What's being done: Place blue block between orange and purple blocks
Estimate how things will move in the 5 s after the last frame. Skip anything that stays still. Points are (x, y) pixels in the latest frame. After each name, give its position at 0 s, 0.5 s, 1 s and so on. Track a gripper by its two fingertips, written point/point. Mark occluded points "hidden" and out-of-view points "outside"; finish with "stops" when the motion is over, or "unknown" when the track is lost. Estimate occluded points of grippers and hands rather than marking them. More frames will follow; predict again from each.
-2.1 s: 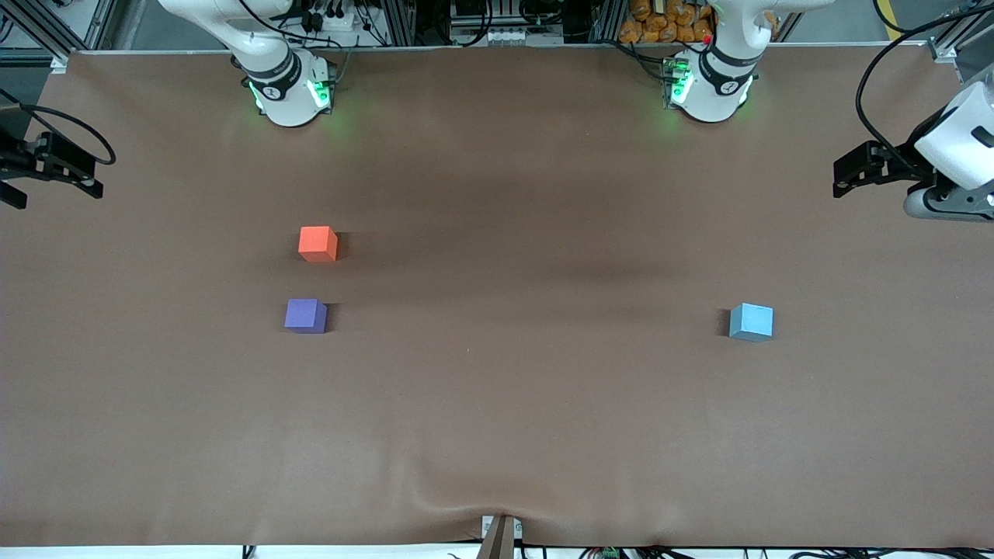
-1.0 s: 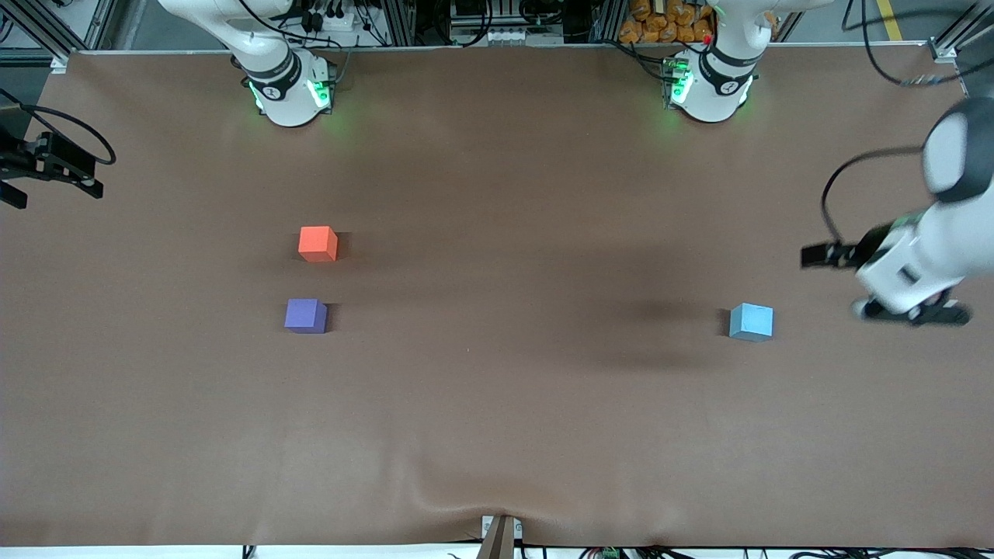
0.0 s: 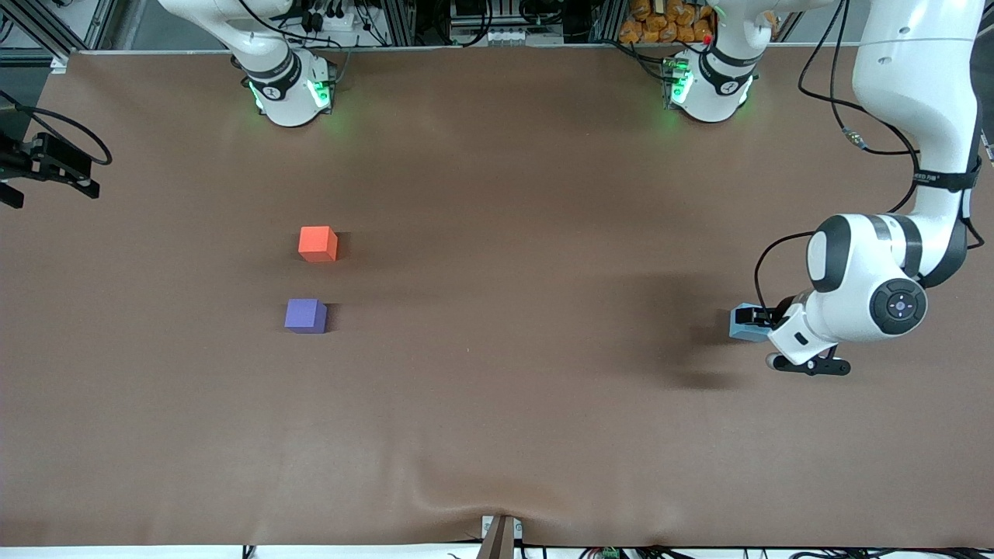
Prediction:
light blue block: (752, 321) (752, 321) (752, 321) (747, 326) hidden hidden (481, 266) (474, 259) stops
robot's left gripper: (742, 319)/(787, 322) (736, 329)/(779, 331) (726, 321)/(767, 323) (730, 323)/(757, 326) (658, 298)/(687, 299) (529, 253)/(557, 253) (463, 256)/(489, 256) (452, 251)/(494, 251) (526, 247)/(576, 240) (666, 260)/(721, 258) (779, 242)/(837, 248)
robot's right gripper: (25, 201)/(95, 192) (25, 201)/(95, 192) (25, 201)/(95, 192) (25, 201)/(95, 192) (24, 200)/(95, 192) (25, 200)/(95, 191) (26, 200)/(96, 192) (28, 201)/(98, 192) (74, 228)/(137, 218) (219, 246)/(271, 233) (365, 271)/(412, 259)

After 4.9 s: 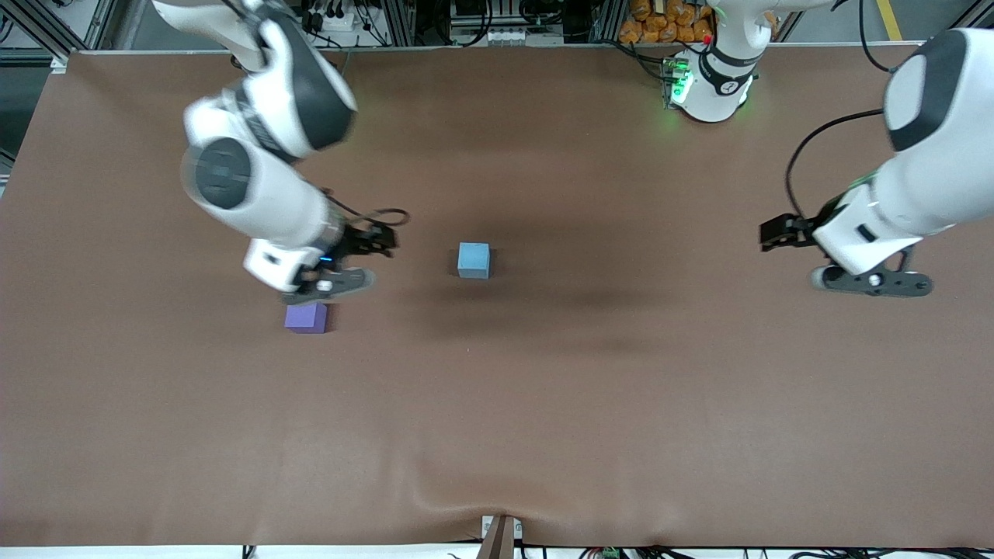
light blue block: (474, 259) (474, 259) (474, 259) (474, 259) (475, 260) (440, 266) (359, 274) (302, 279) (301, 277) (307, 275) (310, 275)
robot's left gripper: (766, 246)/(824, 251) (825, 215)/(887, 222) (841, 178)/(907, 183) (827, 169)/(893, 171) (849, 168)/(917, 168) (846, 171)/(914, 172) (835, 183)/(902, 184) stops
robot's right gripper: (341, 267)/(390, 254) (427, 264)/(469, 258) (436, 270)/(476, 265) (446, 263)/(486, 262) (463, 259)/(491, 259) (436, 257)/(464, 259) (340, 270)/(366, 271) (279, 277)/(304, 276) (282, 275)/(305, 273) (290, 272)/(312, 271) (294, 272)/(316, 271)

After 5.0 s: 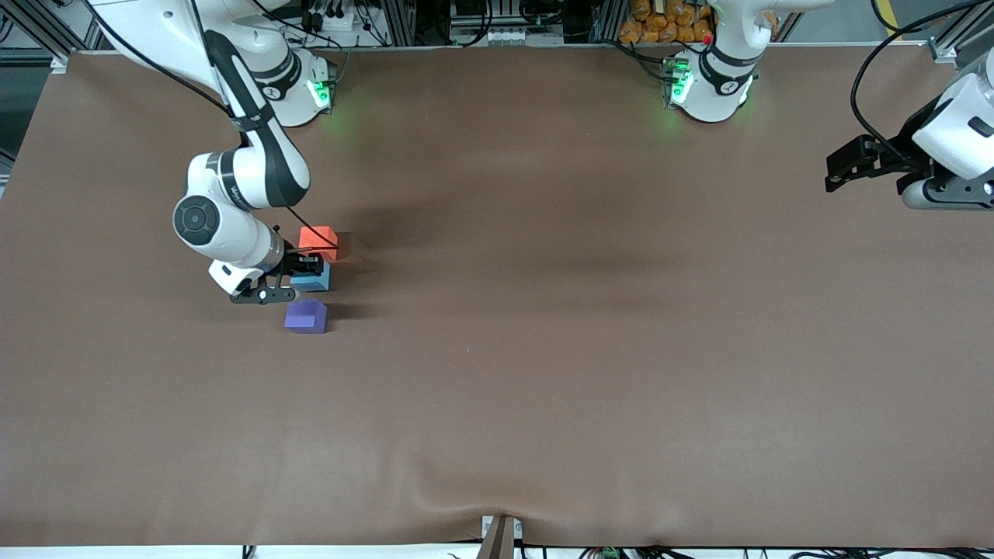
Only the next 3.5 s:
robot's right gripper: (294, 272)/(316, 271) (296, 275)/(318, 274) (292, 276)/(321, 274) (279, 273)/(319, 271) (195, 282)/(241, 280) (76, 279)/(130, 270) (19, 223)/(85, 221) (15, 188)/(83, 188)

